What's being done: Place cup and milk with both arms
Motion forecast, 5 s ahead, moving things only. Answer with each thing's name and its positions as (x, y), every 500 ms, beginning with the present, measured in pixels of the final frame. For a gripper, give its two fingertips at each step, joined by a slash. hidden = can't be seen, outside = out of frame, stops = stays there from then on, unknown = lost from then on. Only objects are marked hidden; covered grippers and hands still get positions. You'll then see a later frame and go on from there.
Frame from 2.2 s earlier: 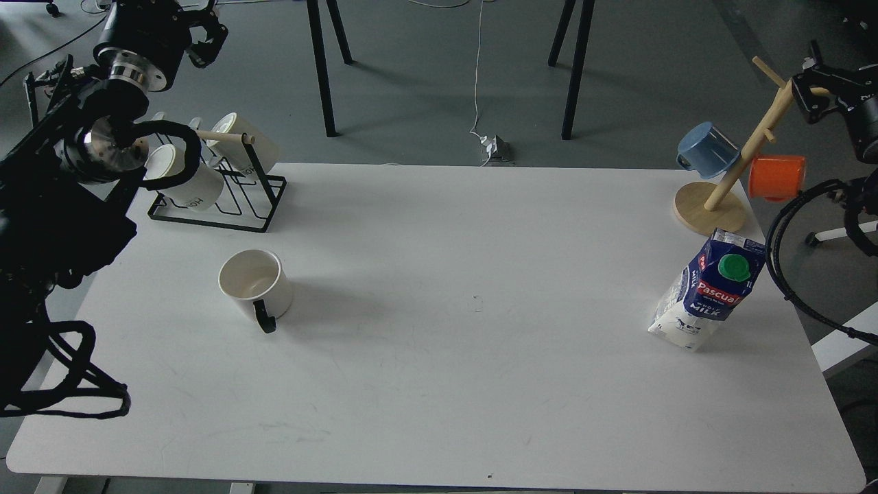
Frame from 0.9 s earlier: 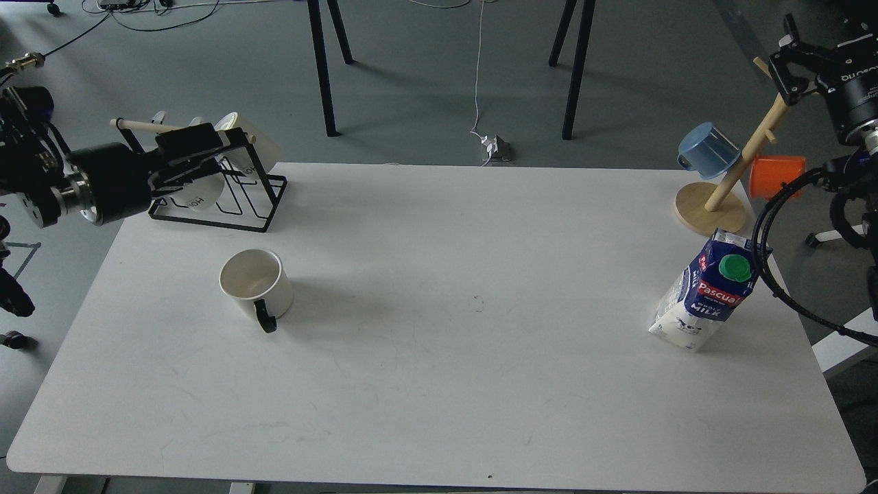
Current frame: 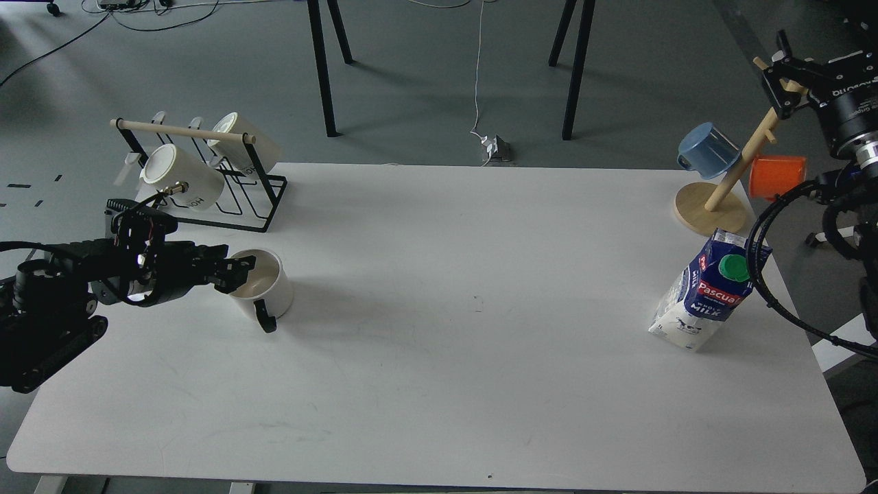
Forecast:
white mug with black handle: (257, 287) (263, 289) (336, 275) (437, 298) (473, 330) stops
robot's left gripper: (249, 266)/(223, 256) (236, 278)/(236, 278) (279, 243)/(278, 243) (446, 284)/(445, 282) (467, 313)/(446, 285) (484, 185)/(442, 182) outside/(263, 39) (195, 29)/(255, 75) (176, 33)/(237, 79) (174, 36)/(233, 83) (170, 35)/(230, 82)
robot's right gripper: (871, 11)/(783, 40) (874, 10)/(785, 38) outside/(829, 26) outside outside outside outside/(862, 181) (828, 330)/(755, 334) (728, 327)/(666, 334) (737, 316)/(674, 321) (765, 298)/(700, 300)

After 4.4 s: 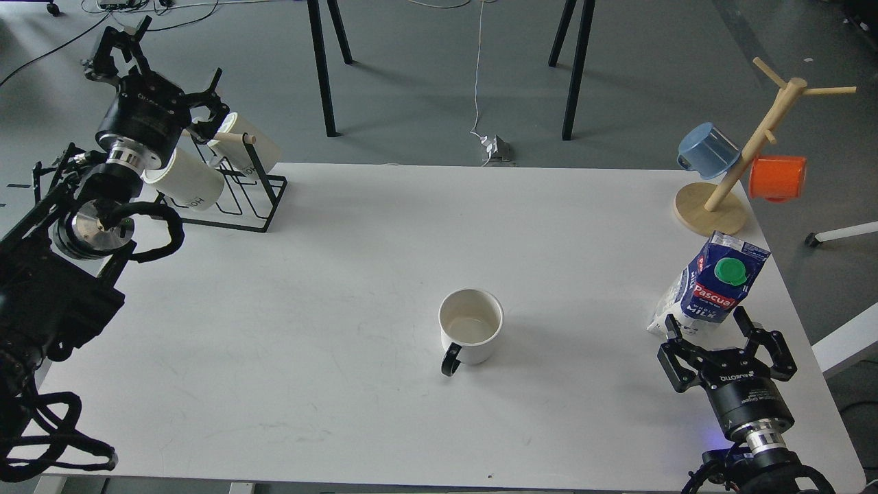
blue and white milk carton: (707, 290) (711, 284) (716, 279) (719, 275) (722, 274) (715, 274) (650, 273) (536, 295) (531, 305) (537, 313) (539, 314)
robot's left gripper: (174, 36)/(233, 83) (170, 35)/(230, 82) (157, 34)/(218, 82) (156, 35)/(217, 83) (153, 39)/(214, 86) (153, 39)/(213, 86) (149, 39)/(210, 86) (135, 42)/(197, 90) stops
robot's right gripper: (736, 316)/(673, 322) (764, 299)/(699, 301) (770, 296)/(705, 297) (748, 285)/(686, 285) (756, 279)/(708, 276) (756, 277)/(719, 275) (675, 269)/(639, 275) (550, 294)/(516, 308) (551, 300)/(516, 316) (563, 305)/(511, 328) (570, 315)/(514, 339)

